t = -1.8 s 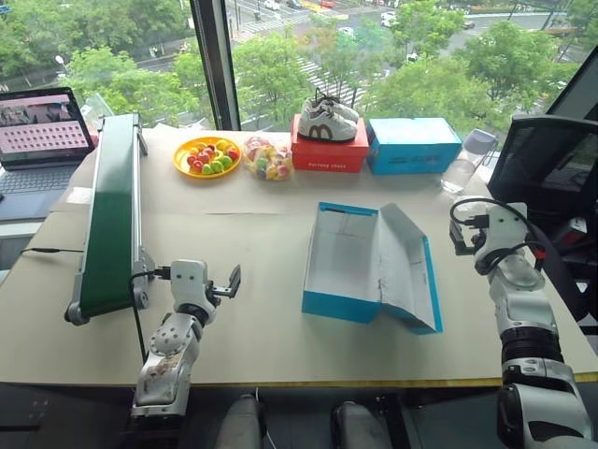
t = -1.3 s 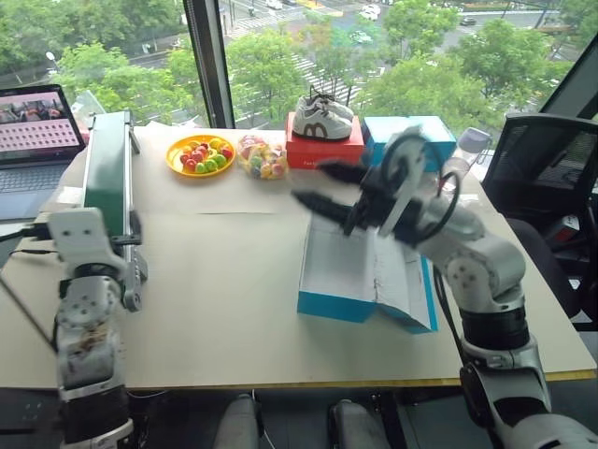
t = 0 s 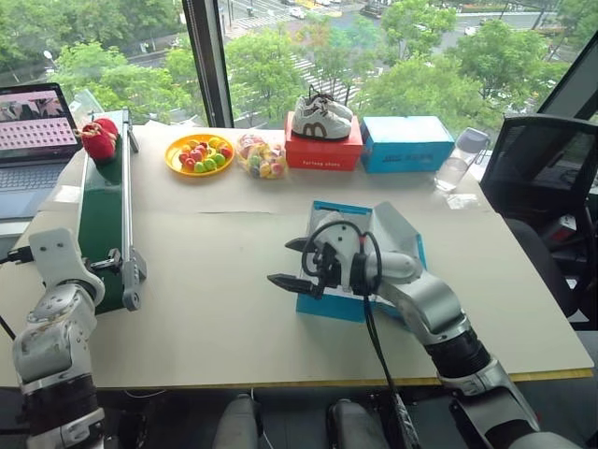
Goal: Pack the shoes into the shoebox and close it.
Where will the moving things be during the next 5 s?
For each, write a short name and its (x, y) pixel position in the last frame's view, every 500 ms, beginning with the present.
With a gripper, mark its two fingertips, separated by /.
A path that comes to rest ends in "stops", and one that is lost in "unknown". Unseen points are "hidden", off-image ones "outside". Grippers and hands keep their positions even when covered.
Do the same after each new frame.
red shoe: (100, 140) (97, 165) (94, 192) (96, 214) (114, 203) (213, 168) (275, 183) (298, 180) (331, 180) (347, 225) (349, 266)
left gripper: (64, 251)/(117, 250) (65, 251)/(118, 250) (65, 251)/(119, 251) (77, 245)/(120, 248) (101, 216)/(137, 221) (199, 183)/(232, 194) (259, 194)/(288, 209) (266, 204)/(296, 221) (257, 233)/(287, 257) (260, 252)/(284, 286) (261, 253)/(283, 290)
right gripper: (266, 277)/(284, 245) (267, 277)/(285, 245) (267, 277)/(285, 244) (269, 272)/(288, 239) (272, 246)/(294, 221) (279, 178)/(298, 185) (277, 166)/(292, 183) (295, 174)/(305, 185) (333, 181)/(341, 186) (349, 224)/(358, 228) (345, 262)/(356, 267)

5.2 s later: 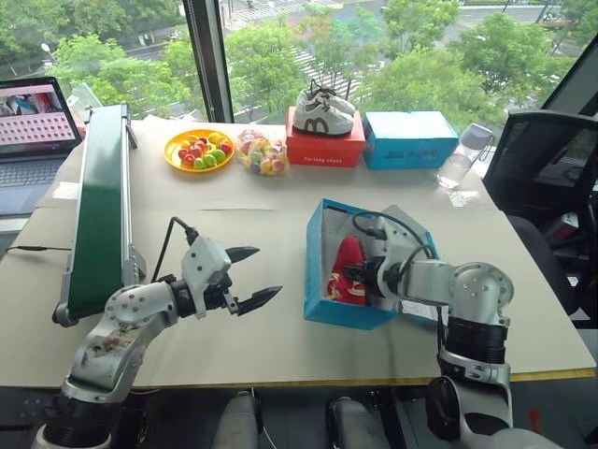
red shoe: hidden hidden (97, 113) (96, 125) (92, 149) (89, 174) (99, 185) (117, 183) (135, 181) (224, 190) (266, 201)
left gripper: (260, 250)/(282, 286) (215, 205)/(251, 231) (130, 222)/(176, 232) (82, 243)/(135, 244) (75, 247)/(130, 247) (72, 246)/(127, 246) (83, 233)/(133, 235) (105, 212)/(147, 218) (127, 192)/(161, 201) (215, 195)/(241, 207) (257, 206)/(281, 221)
right gripper: (342, 270)/(354, 274) (337, 205)/(350, 217) (295, 258)/(308, 236) (266, 286)/(281, 246) (261, 278)/(279, 240) (262, 274)/(281, 237) (270, 265)/(289, 229) (275, 256)/(295, 220) (281, 248)/(301, 211) (295, 236)/(297, 200) (294, 223)/(293, 191)

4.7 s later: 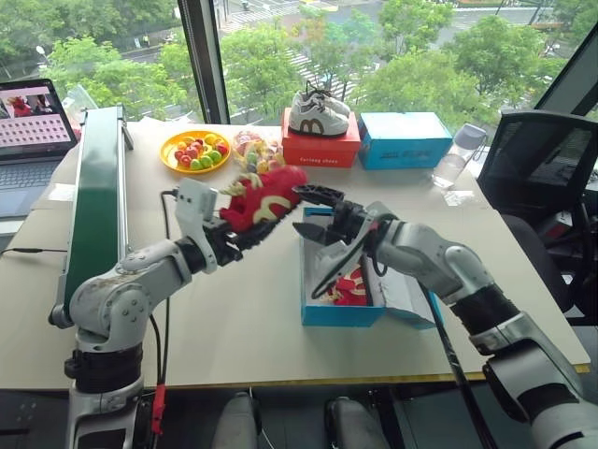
red shoe: (263, 199) (268, 202) (273, 204) (277, 206) (298, 205) (319, 204) (327, 213) (317, 237) (317, 262) stops
left gripper: (254, 205)/(278, 220) (259, 207)/(283, 222) (264, 210)/(288, 225) (267, 211)/(292, 227) (262, 214)/(288, 234) (256, 216)/(284, 242) (254, 222)/(280, 252) (254, 229)/(278, 263) (252, 226)/(276, 261) (253, 229)/(277, 263) (254, 231)/(278, 265)
right gripper: (292, 224)/(292, 189) (296, 222)/(294, 193) (299, 220)/(296, 196) (302, 218)/(298, 198) (314, 217)/(315, 200) (326, 215)/(331, 203) (327, 223)/(336, 213) (312, 246)/(325, 236) (309, 272)/(323, 261) (309, 272)/(323, 263) (306, 240)/(323, 234)

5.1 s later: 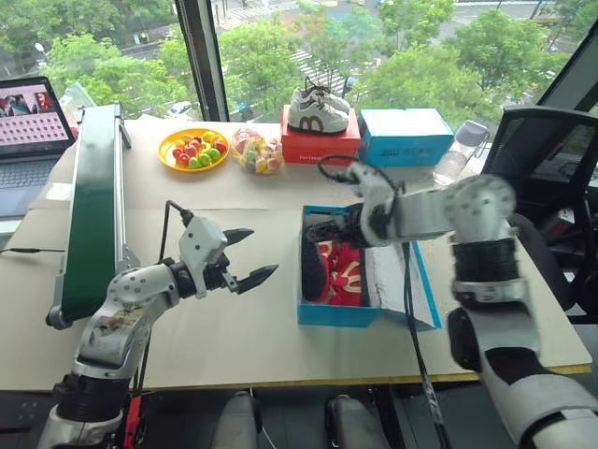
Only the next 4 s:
blue shoebox with hinged lid: (364, 267) (365, 266) (365, 265) (368, 262) (359, 250) (338, 254) (341, 257) (344, 261) (348, 264)
left gripper: (254, 231)/(278, 266) (259, 232)/(282, 267) (264, 232)/(285, 268) (268, 233)/(288, 268) (267, 231)/(287, 266) (266, 229)/(287, 264) (257, 226)/(282, 256) (248, 222)/(277, 248) (226, 216)/(261, 232)
right gripper: (306, 232)/(322, 227) (335, 260)/(351, 253) (365, 288)/(380, 279) (396, 298)/(407, 294) (413, 250)/(420, 247) (392, 214)/(397, 213) (356, 213)/(362, 212) (320, 211)/(326, 210) (337, 167)/(344, 164)

